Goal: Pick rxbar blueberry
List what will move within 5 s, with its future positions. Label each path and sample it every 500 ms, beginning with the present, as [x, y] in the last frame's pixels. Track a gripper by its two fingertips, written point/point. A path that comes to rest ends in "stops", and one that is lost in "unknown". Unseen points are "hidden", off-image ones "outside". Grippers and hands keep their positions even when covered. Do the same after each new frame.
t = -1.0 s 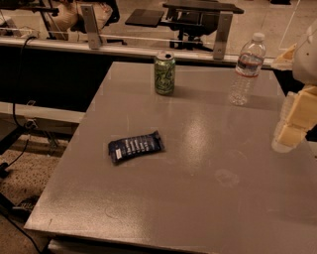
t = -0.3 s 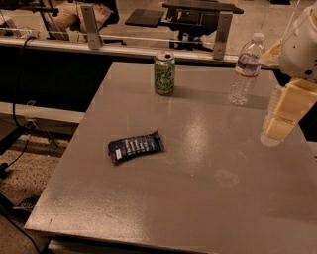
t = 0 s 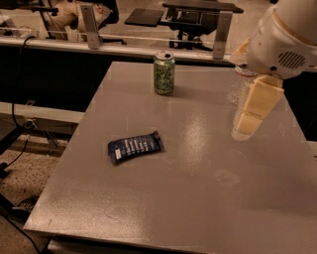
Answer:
dark blue RXBAR snack bar: [136, 147] [136, 147] [136, 147] [136, 147] [136, 147] [136, 147] [136, 147] [136, 147] [136, 147] [141, 145] [143, 137]
robot gripper: [240, 137]/[231, 61] [201, 136]/[193, 65] [172, 142]/[163, 77] [155, 152]/[143, 90] [151, 162]/[136, 101] [149, 169]/[132, 110] [146, 171]/[130, 119] [142, 169]/[129, 127] [138, 161]/[130, 137] [141, 155]/[135, 138] [144, 145]/[138, 130]

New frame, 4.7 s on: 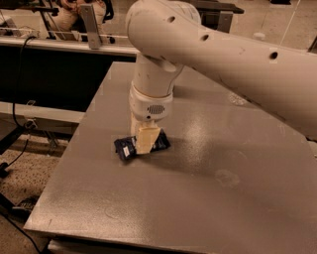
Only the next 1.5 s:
dark blue RXBAR snack bar: [142, 144] [144, 133] [146, 122] [147, 115]
robot gripper: [142, 152]/[137, 138] [144, 141]/[139, 126] [146, 130]/[140, 113] [148, 123]/[142, 105]

